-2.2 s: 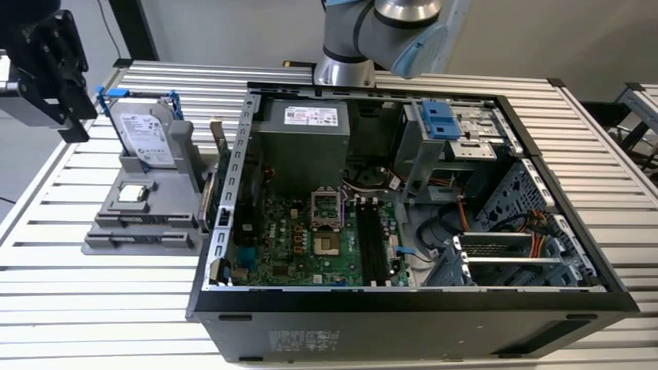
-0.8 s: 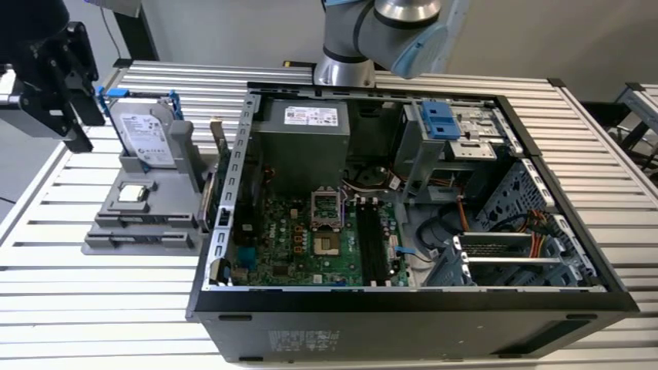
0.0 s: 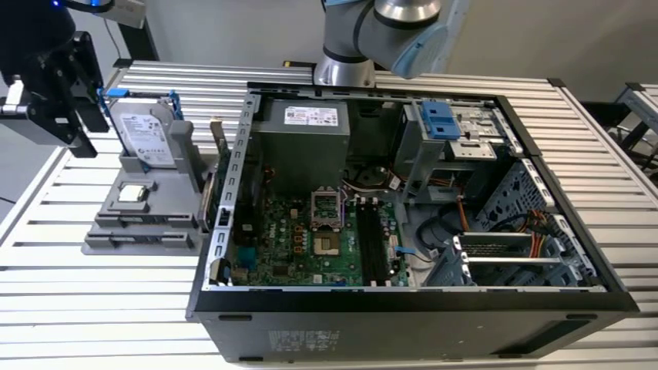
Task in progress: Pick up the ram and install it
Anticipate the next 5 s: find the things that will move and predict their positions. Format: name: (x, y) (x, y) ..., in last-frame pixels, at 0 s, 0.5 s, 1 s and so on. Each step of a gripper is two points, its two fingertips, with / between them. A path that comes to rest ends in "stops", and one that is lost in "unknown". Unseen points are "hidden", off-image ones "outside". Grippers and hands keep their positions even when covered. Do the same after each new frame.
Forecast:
gripper: (102, 110)/(75, 163) (105, 115)/(80, 168) (109, 120)/(84, 173) (113, 125)/(89, 178) (116, 130)/(92, 182) (118, 133)/(95, 186) (119, 137)/(97, 189) (121, 139)/(99, 192) (122, 142)/(101, 195) (124, 146)/(103, 198) (127, 151)/(105, 203)

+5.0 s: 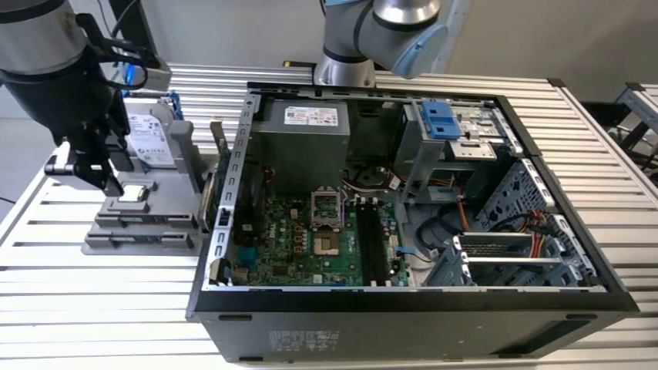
gripper: (127, 151)/(105, 203) (130, 155)/(109, 207) (132, 161)/(111, 213) (133, 169)/(113, 221) (134, 177)/(114, 230) (136, 181)/(116, 234) (138, 185)/(118, 237) (140, 189)/(120, 241) (141, 193)/(122, 245) (143, 196)/(124, 248) (144, 200)/(125, 251)

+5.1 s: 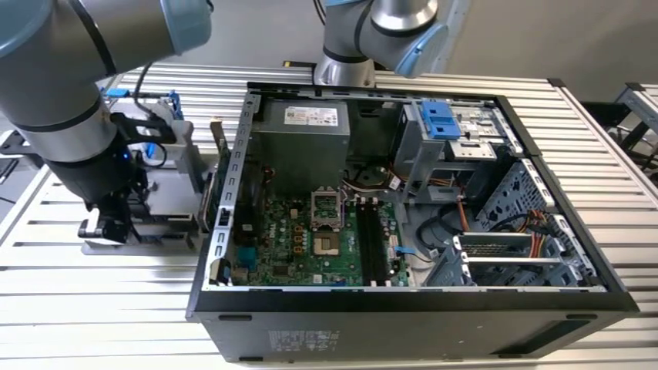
gripper: (144, 200)/(125, 252) (147, 210)/(127, 261) (147, 211)/(128, 263) (147, 212)/(128, 263) (147, 212)/(128, 263) (147, 212)/(128, 263) (141, 241)/(141, 241) stops

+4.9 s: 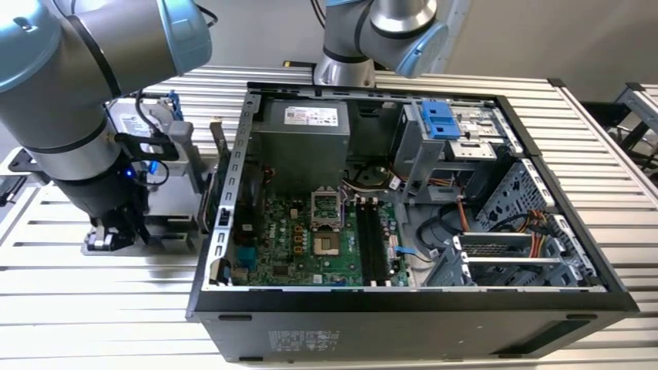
RAM stick: (138, 238) (137, 238) (136, 238) (133, 234) (129, 229) (126, 224) (124, 221) (121, 218) (119, 215) (117, 212) (115, 208)
gripper: (141, 241)/(141, 241) (141, 241)/(141, 241) (140, 239)/(140, 239) (137, 234)/(137, 234) (134, 230)/(134, 230) (131, 226)/(131, 226) (129, 222)/(129, 222) (126, 218)/(126, 218) (125, 215)/(125, 215) (123, 213)/(123, 213) (121, 209)/(121, 209)

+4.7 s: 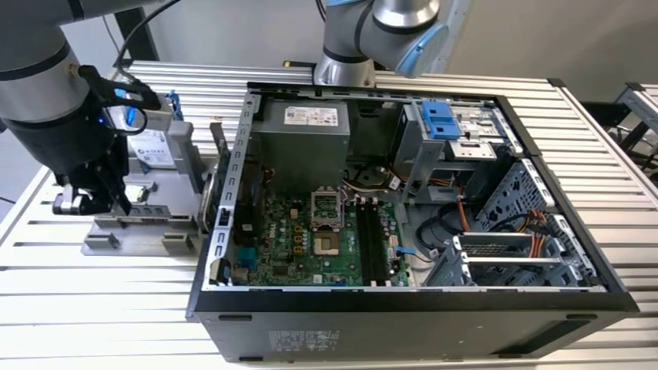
RAM stick: (116, 211) (114, 207) (112, 203) (110, 199) (108, 195) (106, 191) (105, 190) stops
gripper: (122, 211)/(122, 211) (119, 207)/(119, 207) (117, 203)/(117, 203) (114, 199)/(114, 199) (112, 195)/(112, 195) (110, 193)/(110, 193) (109, 191)/(109, 191) (108, 190)/(108, 190) stops

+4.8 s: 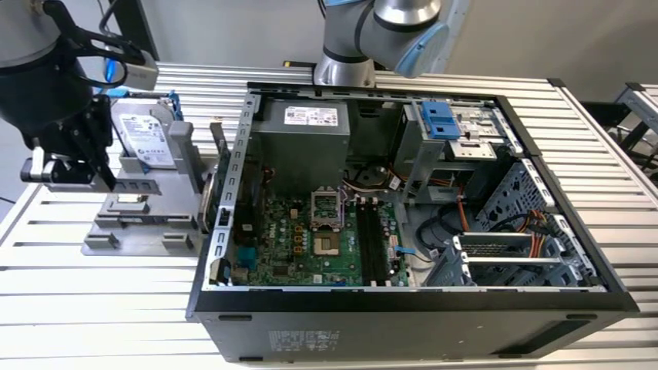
RAM stick: (102, 186) (102, 185) (101, 185) (101, 184) (101, 184) (100, 183) (98, 181) (96, 179) (94, 176) (91, 173) (89, 171)
gripper: (106, 186)/(106, 186) (106, 186)/(106, 186) (105, 185)/(105, 185) (105, 184)/(105, 184) (105, 184)/(105, 184) (104, 183)/(104, 183) (103, 182)/(103, 182) (102, 179)/(102, 179) (100, 175)/(100, 175) (98, 173)/(98, 173) (96, 170)/(96, 170)

